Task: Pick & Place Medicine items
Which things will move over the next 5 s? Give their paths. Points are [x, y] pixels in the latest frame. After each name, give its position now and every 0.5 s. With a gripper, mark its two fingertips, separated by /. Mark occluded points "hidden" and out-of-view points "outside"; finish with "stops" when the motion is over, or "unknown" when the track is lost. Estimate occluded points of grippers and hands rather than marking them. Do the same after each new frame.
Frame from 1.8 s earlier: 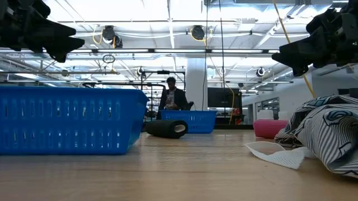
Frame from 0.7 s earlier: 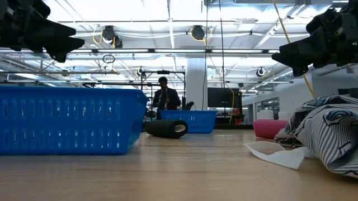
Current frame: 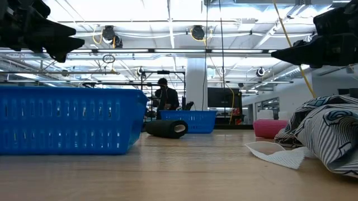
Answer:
robot's right gripper: [279, 65]/[273, 64] [278, 50]/[273, 52] [292, 8]/[282, 22] outside/[269, 12] [259, 57]/[266, 61] [288, 98]/[299, 94] [293, 125]/[305, 122] [287, 121]/[301, 119] [284, 119]/[297, 116] [279, 122]/[292, 119] [278, 123]/[288, 120]

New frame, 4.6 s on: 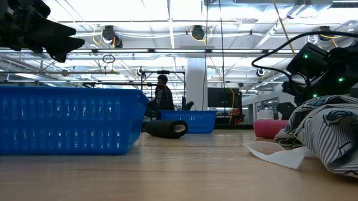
white medicine bottle with yellow label: [286, 122] hidden hidden hidden [264, 101] [251, 74] [252, 59] [252, 44] [237, 49] [233, 52] [233, 54]
robot's left gripper: [86, 43]/[76, 33] [86, 43]/[76, 32] [86, 43]/[76, 32] [86, 43]/[76, 33] [86, 43]/[76, 33] [86, 43]/[76, 33] [86, 33]/[76, 20] [96, 33]/[91, 16] [144, 29]/[144, 14] [206, 31]/[211, 19] [226, 41]/[233, 33]
robot's right gripper: [278, 122]/[290, 119] [279, 123]/[288, 120] [280, 122]/[286, 120] [270, 117]/[276, 116] [255, 97]/[259, 98] [248, 72]/[248, 77] [254, 43]/[249, 50] [252, 43]/[247, 50] [233, 57]/[229, 61] [230, 61]/[227, 64] [231, 63]/[228, 66]

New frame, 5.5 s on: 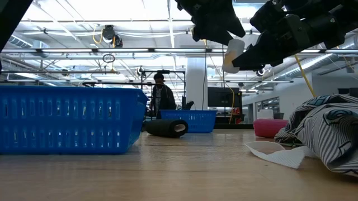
white medicine bottle with yellow label: [233, 56] [233, 56] [230, 52] [212, 30] [141, 34] [70, 38] [62, 90] [70, 118] [57, 120] [45, 121] [37, 122]
robot's left gripper: [235, 44]/[243, 34] [239, 52]/[247, 42] [238, 48]/[242, 43] [218, 19]/[222, 12] outside [84, 36]/[74, 25] [78, 76]/[69, 70] [74, 107]/[65, 105] [75, 114]/[64, 109] [81, 95]/[71, 83] [97, 24]/outside
robot's right gripper: [231, 65]/[228, 67] [232, 65]/[229, 68] [231, 64]/[228, 67] [240, 57]/[234, 62] [240, 52]/[235, 57] [235, 35]/[230, 40] stops

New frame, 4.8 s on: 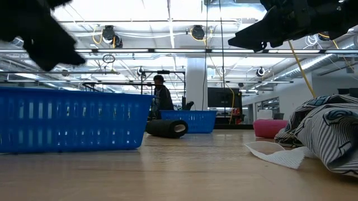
white medicine bottle with yellow label: [37, 122] [37, 122] [37, 122] [37, 122] [39, 122] [36, 123] [29, 123] [22, 123] stops
large blue plastic basket: [73, 120] [73, 120] [73, 120] [73, 120] [72, 120] [70, 120] [68, 120] stops
robot's left gripper: [87, 61]/[74, 40] [113, 19]/outside [128, 90]/[131, 82] [129, 104]/[132, 98] [124, 109]/[126, 104] [121, 112]/[122, 105] [120, 113]/[119, 105] [123, 66]/[123, 55] [112, 51]/[115, 45] [112, 48]/[115, 41] [113, 43]/[115, 35]
robot's right gripper: [235, 36]/[230, 41] [235, 36]/[230, 41] [236, 39]/[231, 43] [236, 39]/[231, 43] [236, 39]/[231, 44] [236, 39]/[231, 44] [236, 39]/[231, 44] [241, 57]/[239, 58] [273, 91]/[275, 89] [281, 120]/[284, 116] [269, 121]/[274, 119]

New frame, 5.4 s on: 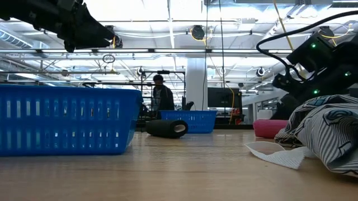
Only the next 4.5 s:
white medicine bottle with printed label: [265, 122] [263, 120] [248, 106] [233, 91] [233, 84] [231, 84] [231, 82] [231, 80] [232, 78] [232, 66]
robot's left gripper: [112, 44]/[115, 35] [112, 44]/[115, 35] [115, 52]/[119, 42] [144, 56]/[149, 47] [201, 50]/[207, 37] [226, 64]/[233, 57] [229, 73]/[237, 64] [230, 76]/[235, 68] [231, 74]/[235, 68] [231, 67]/[233, 63]
robot's right gripper: [262, 125]/[266, 122] [259, 122]/[261, 121] [245, 101]/[247, 101] [228, 90]/[227, 91] [231, 88]/[229, 89] [230, 94]/[227, 94] [230, 93]/[226, 93] [231, 88]/[226, 88] [231, 86]/[225, 86] [229, 84]/[224, 85]

